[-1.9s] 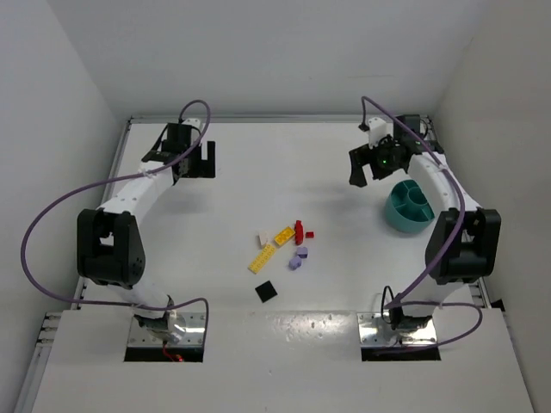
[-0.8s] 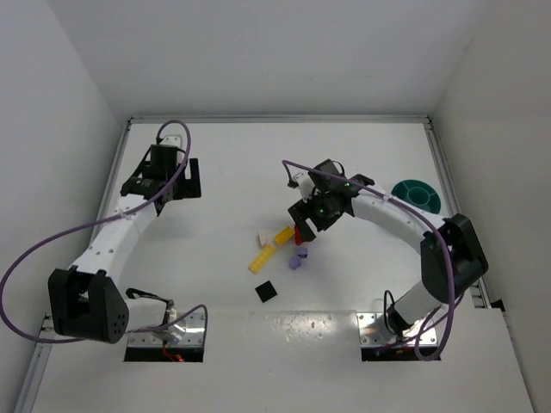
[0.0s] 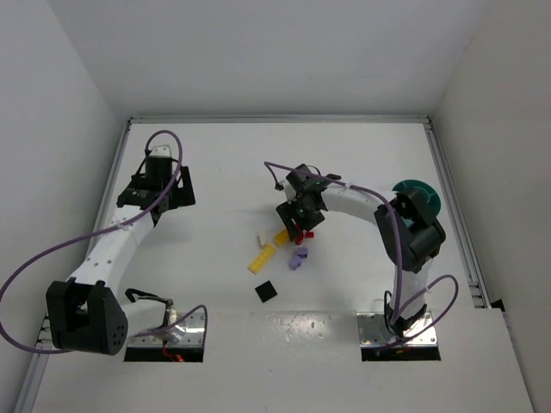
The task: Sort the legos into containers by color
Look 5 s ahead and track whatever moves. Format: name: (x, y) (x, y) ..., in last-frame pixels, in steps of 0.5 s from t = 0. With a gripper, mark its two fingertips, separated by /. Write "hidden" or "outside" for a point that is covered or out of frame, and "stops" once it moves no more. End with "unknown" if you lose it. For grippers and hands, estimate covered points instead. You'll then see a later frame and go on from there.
long red lego: (299, 234) (300, 230) hidden (437, 203) (442, 202) (435, 202) (432, 207) (432, 211) hidden hidden hidden
robot's left gripper: (155, 202)/(186, 197) (156, 204)/(187, 198) (188, 187)/(217, 189) (218, 178)/(245, 186) (217, 178)/(245, 185) (217, 179)/(245, 184) (217, 178)/(245, 184) (218, 178)/(246, 184) (223, 180)/(249, 187) (206, 180)/(230, 184) (201, 186)/(225, 189)
robot's right gripper: (292, 238)/(306, 230) (300, 229)/(301, 228) (356, 185)/(360, 182) (433, 199)/(438, 197) (442, 201)/(447, 202) (433, 202)/(437, 203) (433, 202)/(445, 205) (416, 188)/(433, 188) (332, 236)/(339, 222) (311, 242)/(313, 226) (309, 237)/(309, 231)

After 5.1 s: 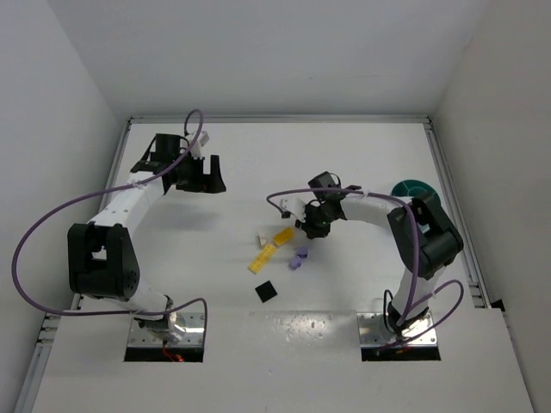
robot's left gripper: (201, 186)/(225, 188) (225, 184)/(248, 191) (246, 176)/(268, 186) (245, 175)/(267, 185) (246, 176)/(268, 185) (272, 196)/(291, 206) (292, 209)/(308, 218) (224, 168)/(251, 169) (177, 188)/(205, 183) stops
robot's right gripper: (310, 236)/(310, 232) (365, 209)/(368, 205) (445, 201)/(450, 201) (436, 206)/(440, 206) (431, 202)/(440, 203) (431, 194)/(441, 194) (421, 206)/(431, 205) (346, 217)/(353, 210) (304, 226)/(311, 214) (297, 226)/(303, 217) (300, 221)/(301, 219)

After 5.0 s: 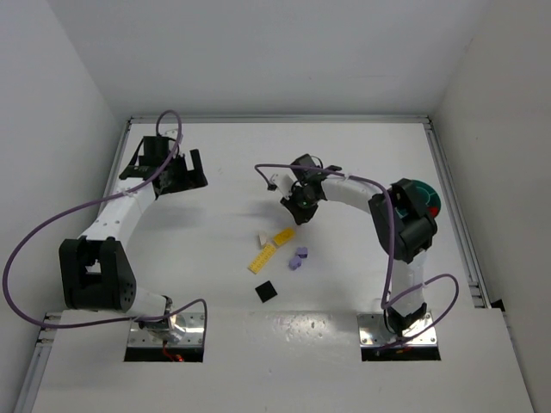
square purple lego: (302, 252) (302, 252) (302, 252) (302, 252) (302, 252) hidden (277, 254) hidden hidden hidden (277, 254)
robot's left gripper: (180, 187)/(207, 182) (218, 187)/(245, 194) (243, 184)/(267, 195) (241, 183)/(266, 194) (230, 182)/(256, 190) (200, 180)/(227, 183) (192, 188)/(219, 191) stops
robot's right gripper: (299, 221)/(300, 219) (392, 187)/(394, 186) (437, 203)/(440, 202) (429, 200)/(442, 199) (349, 230)/(358, 212) (309, 270)/(305, 250) (298, 261)/(297, 242) (290, 274)/(288, 254) (286, 269)/(287, 251) (294, 267)/(295, 256) (304, 232)/(307, 224)

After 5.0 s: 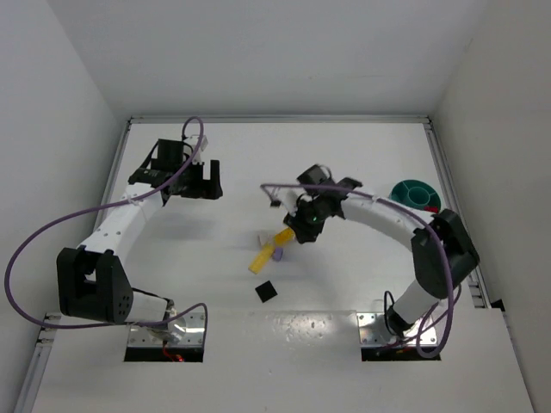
robot's left gripper: (195, 190)/(222, 193) (214, 184)/(240, 189) (219, 181)/(244, 186) (219, 180)/(245, 185) (219, 180)/(245, 185) (219, 180)/(245, 185) (219, 180)/(244, 185) (182, 168)/(207, 165) (168, 174)/(194, 170) (168, 179)/(194, 174) (168, 179)/(194, 175)
robot's right gripper: (301, 240)/(304, 232) (416, 168)/(425, 166) (417, 188)/(425, 188) (421, 183)/(430, 183) (421, 185)/(430, 186) (418, 185)/(432, 186) (386, 179)/(396, 174) (303, 261)/(303, 245) (286, 268)/(288, 251) (276, 264)/(279, 247) (286, 250)/(288, 241)

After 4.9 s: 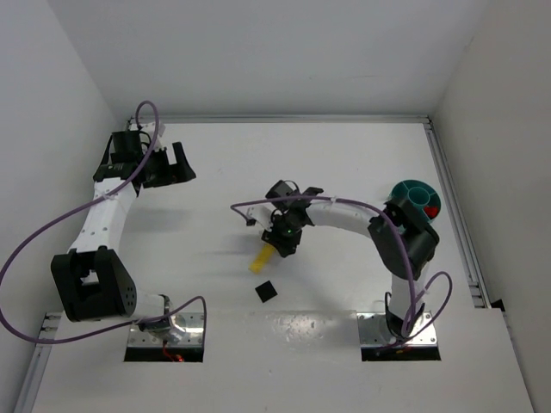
robot's left gripper: (168, 179)/(194, 175) (191, 177)/(217, 175) (205, 173)/(230, 172) (203, 172)/(229, 171) (203, 172)/(229, 171) (203, 172)/(229, 171) (203, 172)/(229, 171) (192, 165)/(216, 163) (170, 180)/(194, 174) (167, 183)/(192, 177) (174, 181)/(198, 176)
robot's right gripper: (283, 253)/(285, 245) (391, 166)/(400, 162) (416, 185)/(425, 184) (419, 181)/(428, 181) (421, 184)/(430, 185) (420, 191)/(429, 192) (413, 158)/(427, 157) (296, 243)/(295, 226) (281, 244)/(279, 226) (277, 235)/(277, 230) (334, 184)/(338, 178)

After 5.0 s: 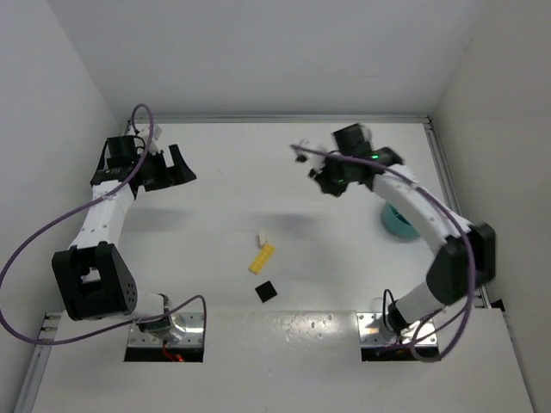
short yellow lego brick: hidden hidden (405, 203) (374, 187) (358, 170) (356, 183) (357, 181) (353, 177) (351, 182) (348, 187) hidden
robot's left gripper: (172, 181)/(196, 176) (205, 176)/(227, 173) (207, 165)/(229, 163) (245, 177)/(265, 183) (287, 192)/(301, 219) (333, 179)/(342, 204) (350, 183)/(357, 208) (356, 183)/(361, 203) (350, 176)/(354, 193) (350, 179)/(353, 190) (350, 178)/(352, 184)
robot's right gripper: (324, 190)/(326, 183) (399, 193)/(406, 190) (404, 199)/(410, 198) (373, 177)/(376, 180) (360, 152)/(360, 158) (355, 176)/(356, 183) (354, 177)/(354, 184) (350, 169)/(351, 175) (348, 173)/(349, 179) (344, 178)/(345, 184) (343, 163)/(345, 185)

